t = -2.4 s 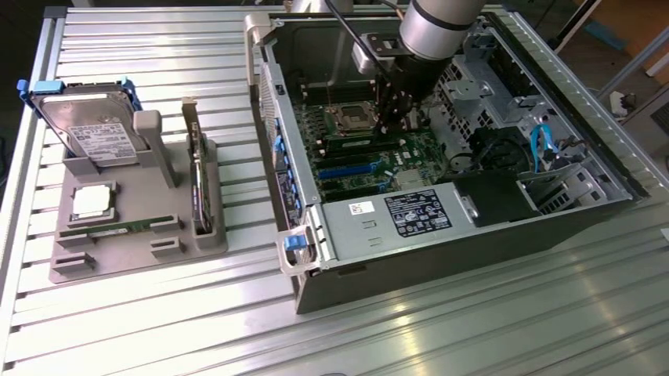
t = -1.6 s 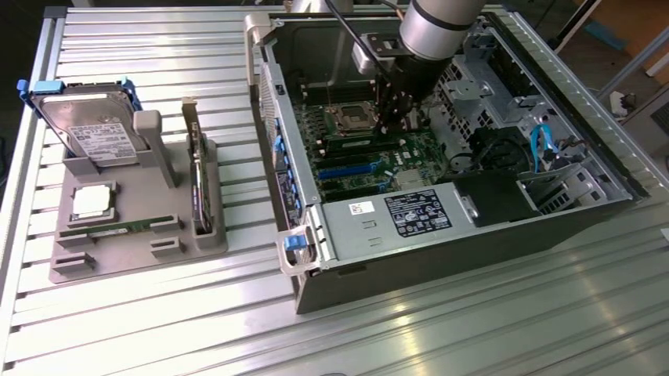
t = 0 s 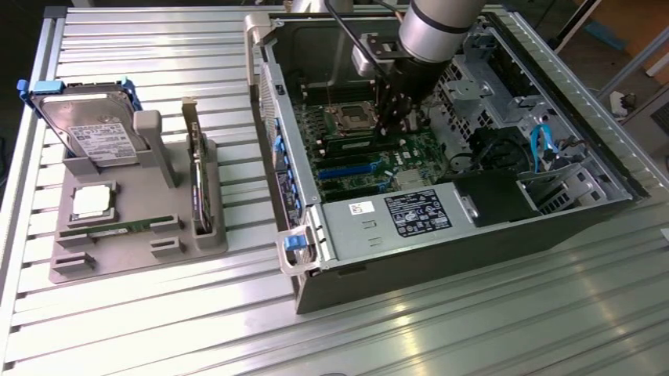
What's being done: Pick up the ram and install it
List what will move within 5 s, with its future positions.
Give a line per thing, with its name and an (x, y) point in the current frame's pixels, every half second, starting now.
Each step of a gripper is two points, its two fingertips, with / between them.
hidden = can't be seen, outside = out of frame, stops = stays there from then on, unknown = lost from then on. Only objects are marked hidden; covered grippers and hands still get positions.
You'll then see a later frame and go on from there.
gripper: (380, 131)/(381, 133) (380, 132)/(380, 133) (380, 133)/(380, 134) (380, 133)/(380, 134) (379, 131)/(381, 136) (378, 129)/(381, 137) (379, 129)/(382, 137) (380, 126)/(383, 134) (382, 121)/(385, 129) (384, 116)/(387, 124) (386, 110)/(389, 118)

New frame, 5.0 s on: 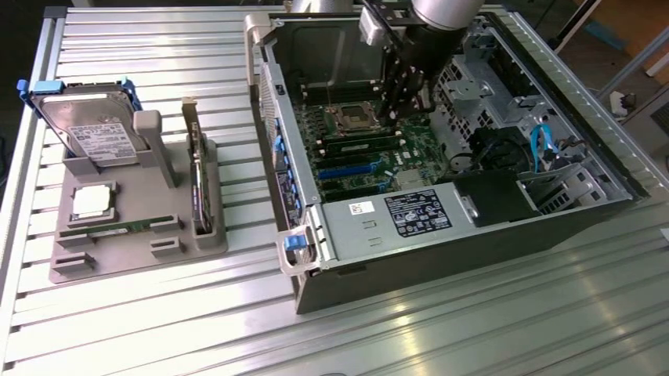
gripper: (386, 110)/(389, 118) (388, 106)/(391, 114) (390, 101)/(393, 109) (393, 95)/(397, 103) (396, 89)/(400, 97) (399, 84)/(403, 92) (401, 80)/(405, 88) stops

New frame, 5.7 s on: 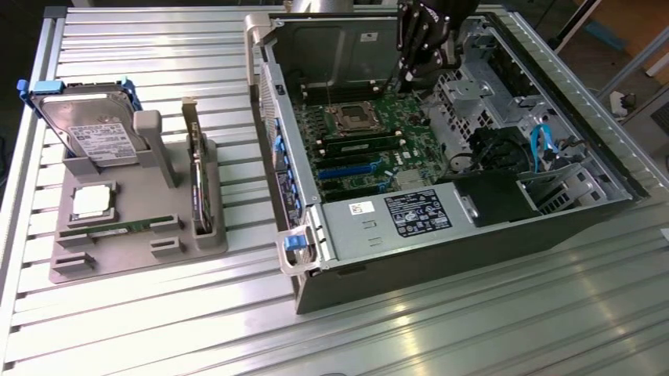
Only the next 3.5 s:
gripper: (403, 83)/(403, 84) (403, 84)/(403, 84) (403, 84)/(403, 84) (403, 84)/(403, 84) (407, 84)/(407, 84) (414, 83)/(414, 83) (421, 82)/(421, 83) (427, 82)/(427, 82)

